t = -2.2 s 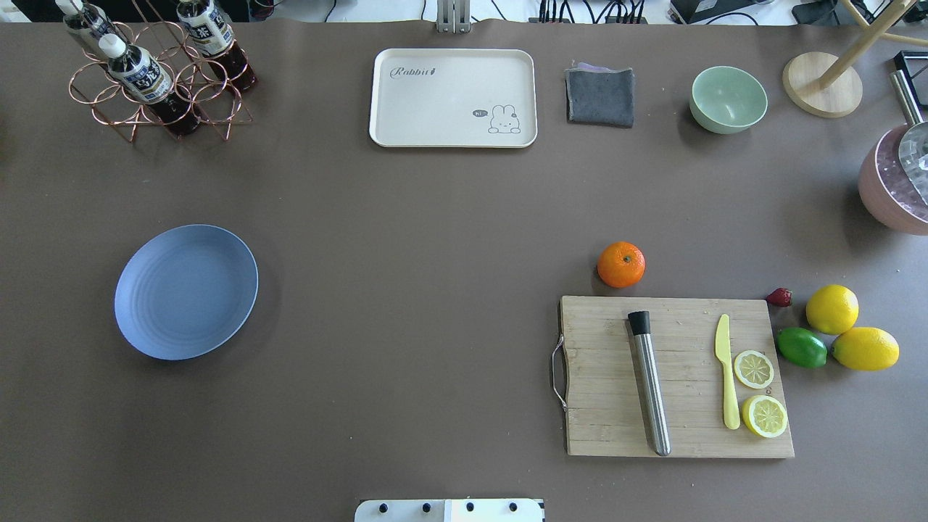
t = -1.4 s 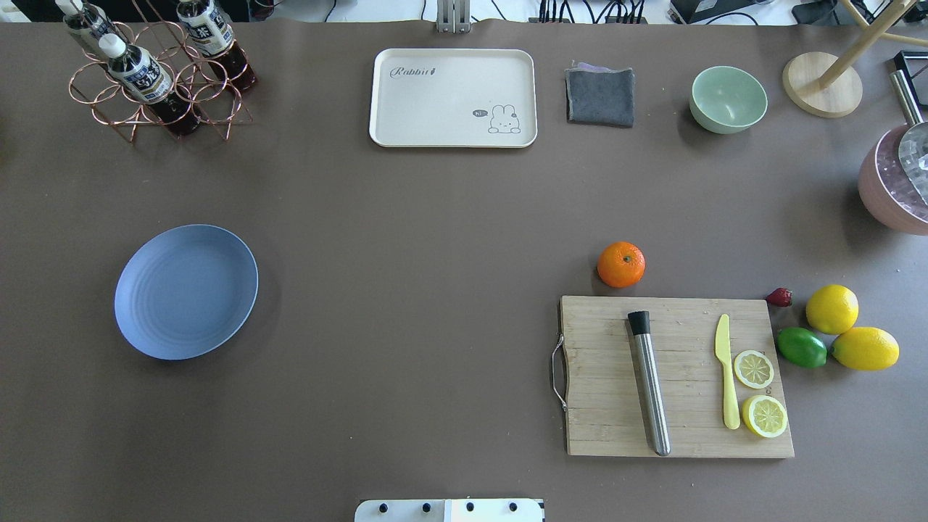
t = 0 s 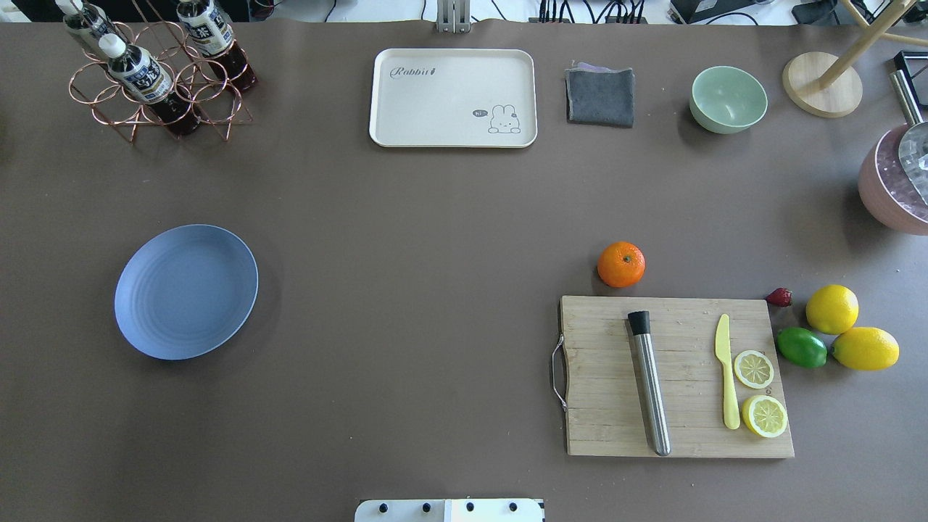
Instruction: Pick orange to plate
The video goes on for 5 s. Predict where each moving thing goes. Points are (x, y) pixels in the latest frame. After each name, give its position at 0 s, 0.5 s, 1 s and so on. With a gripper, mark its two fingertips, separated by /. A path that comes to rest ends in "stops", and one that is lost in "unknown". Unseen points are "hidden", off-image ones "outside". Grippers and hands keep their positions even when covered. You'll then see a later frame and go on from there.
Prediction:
blue plate: (186, 291) (186, 291) (186, 291) (186, 291) (186, 291) (186, 291) (186, 291) (190, 292) (236, 266) (318, 258) (403, 255)
robot's left gripper: outside outside outside outside outside (71, 261)/(120, 256) (120, 272)/(162, 270) (122, 275)/(156, 275) (170, 264)/(174, 263) (255, 230)/(257, 229) (336, 262)/(338, 261)
robot's right gripper: outside outside outside outside outside (839, 201)/(883, 195) (745, 212)/(790, 207) (701, 222)/(747, 216) (658, 239)/(704, 232) (625, 261)/(671, 250) (606, 273)/(651, 262)

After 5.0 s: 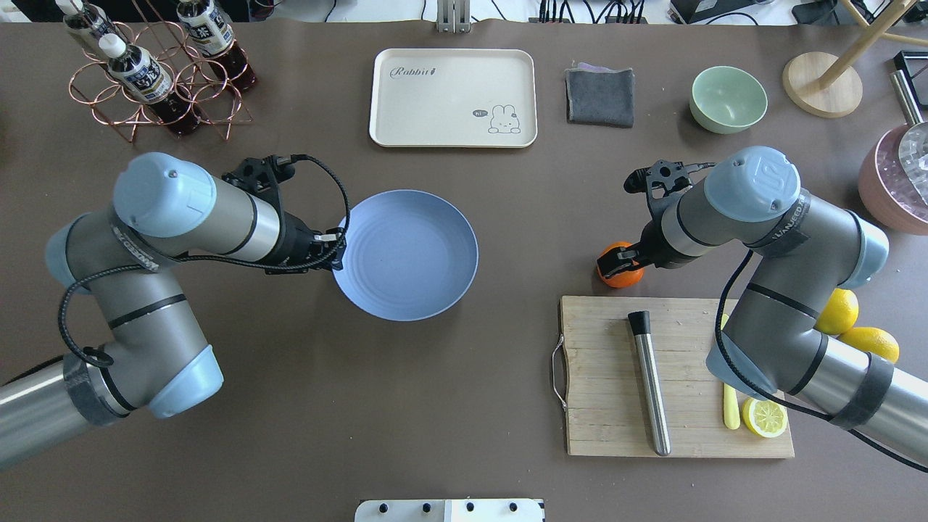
blue plate: (405, 255) (445, 293) (452, 303) stops
orange: (621, 265) (623, 264) (596, 248) (516, 257) (464, 285) (458, 293) (451, 301) stops
robot's left gripper: (337, 263)/(339, 262) (382, 305)/(384, 305) (372, 309)/(396, 302) (284, 252)/(332, 241) (215, 229)/(264, 222) (210, 230)/(259, 223) (204, 225)/(253, 217) (134, 182)/(190, 176) outside/(21, 144) outside outside
robot's right gripper: (605, 272)/(650, 262) (602, 269)/(642, 260) (575, 248)/(617, 240) (480, 264)/(527, 260) (422, 300)/(467, 295) (425, 304)/(468, 300) (430, 294)/(485, 289) (535, 225)/(591, 219) (736, 183)/(789, 169) outside outside

